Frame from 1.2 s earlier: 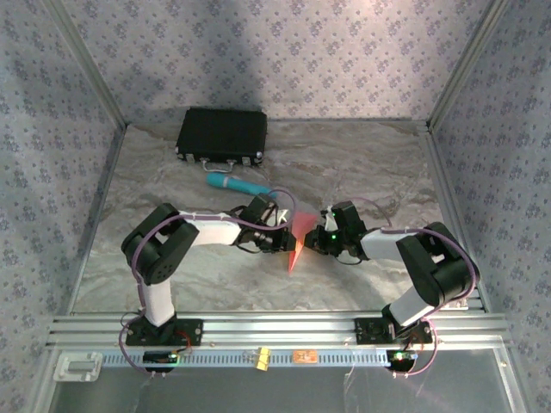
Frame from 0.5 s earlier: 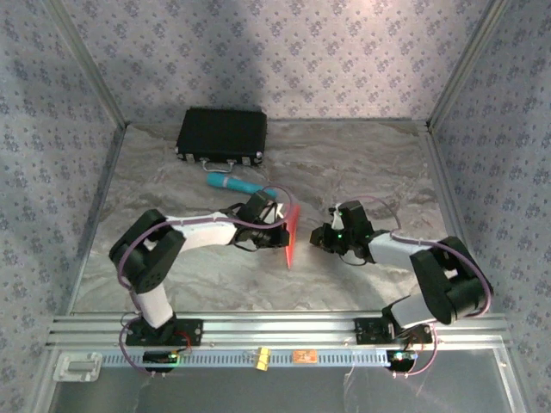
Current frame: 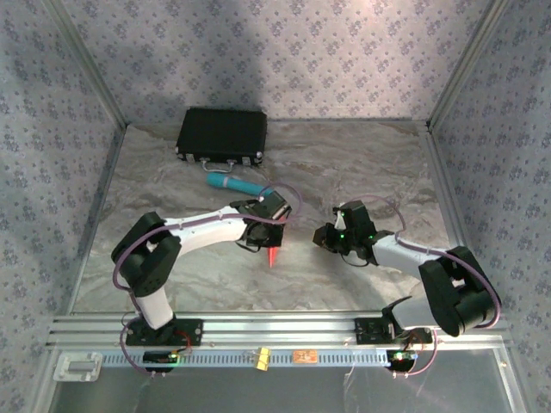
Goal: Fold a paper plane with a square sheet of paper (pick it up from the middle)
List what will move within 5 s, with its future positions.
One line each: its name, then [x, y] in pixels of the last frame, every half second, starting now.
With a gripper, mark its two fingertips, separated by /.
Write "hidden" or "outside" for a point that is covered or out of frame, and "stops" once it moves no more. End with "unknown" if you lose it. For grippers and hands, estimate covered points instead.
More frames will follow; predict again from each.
robot's left gripper: [272, 241]/[272, 241] [268, 245]/[269, 245] [268, 248]/[271, 248] [269, 249]/[274, 249] [271, 248]/[279, 249] [270, 249]/[282, 250] [268, 250]/[281, 250] [267, 240]/[283, 239] [203, 219]/[229, 214] [153, 215]/[185, 206] [150, 206]/[181, 202]
robot's right gripper: [313, 239]/[315, 240] [312, 238]/[314, 239] [311, 240]/[313, 241] [310, 239]/[313, 240] [317, 233]/[320, 235] [323, 236]/[326, 237] [326, 236]/[329, 238] [337, 226]/[346, 231] [374, 201]/[402, 208] [376, 202]/[402, 204] [369, 199]/[398, 200]

